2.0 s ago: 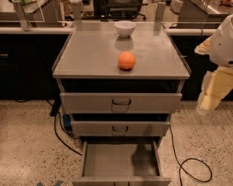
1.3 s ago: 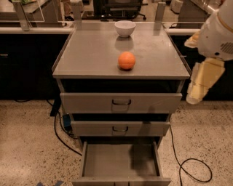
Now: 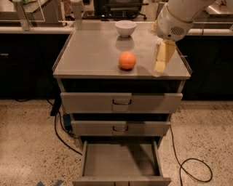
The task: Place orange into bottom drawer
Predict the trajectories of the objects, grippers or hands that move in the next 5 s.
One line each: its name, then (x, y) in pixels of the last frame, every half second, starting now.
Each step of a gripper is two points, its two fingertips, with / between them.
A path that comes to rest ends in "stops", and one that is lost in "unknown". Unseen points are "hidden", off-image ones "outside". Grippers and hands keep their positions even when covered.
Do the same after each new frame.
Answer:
robot gripper: (157, 74)/(150, 31) (138, 72)/(128, 34) (131, 72)/(122, 38) (132, 74)/(123, 41) (132, 75)/(124, 44) (138, 73)/(133, 43) (133, 73)/(127, 43) (133, 73)/(127, 43) (130, 73)/(125, 44) (128, 68)/(125, 52) (128, 68)/(125, 52)

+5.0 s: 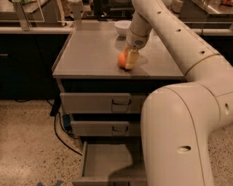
orange: (126, 60) (125, 57) (129, 49) (138, 61) (142, 70) (143, 79) (141, 90) (149, 123) (149, 134) (147, 139) (144, 156)
robot gripper: (128, 68)/(125, 52) (128, 65)/(124, 48) (133, 60)/(126, 40) (142, 73)/(136, 50) (145, 83)/(139, 59) (146, 91)/(141, 67) (142, 104)/(138, 79) (149, 136)/(148, 113) (148, 145)/(148, 124) (146, 151)/(147, 130) (143, 167)/(145, 146)

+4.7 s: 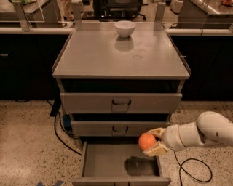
orange: (147, 142) (143, 163) (141, 168) (138, 166) (127, 161) (125, 162) (124, 162) (125, 161) (126, 163) (123, 155) (123, 154)
robot gripper: (146, 153)/(147, 133) (141, 174)/(143, 153) (139, 179)/(142, 159) (135, 177)/(139, 157) (125, 170)/(130, 153) (121, 171)/(129, 155) (120, 171)/(128, 155) (121, 170)/(129, 155) (122, 170)/(131, 157) (118, 162)/(127, 150) (118, 160)/(127, 149)

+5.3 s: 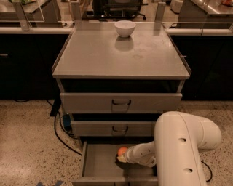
orange: (123, 152) (130, 148) (132, 151) (132, 157) hidden hidden (135, 157) stops
robot gripper: (119, 159)/(128, 147) (126, 154)/(134, 144) (128, 156)/(137, 147) (128, 162)/(137, 152) (128, 163)/(137, 154) (130, 164)/(139, 155) (131, 162)/(139, 153) stops

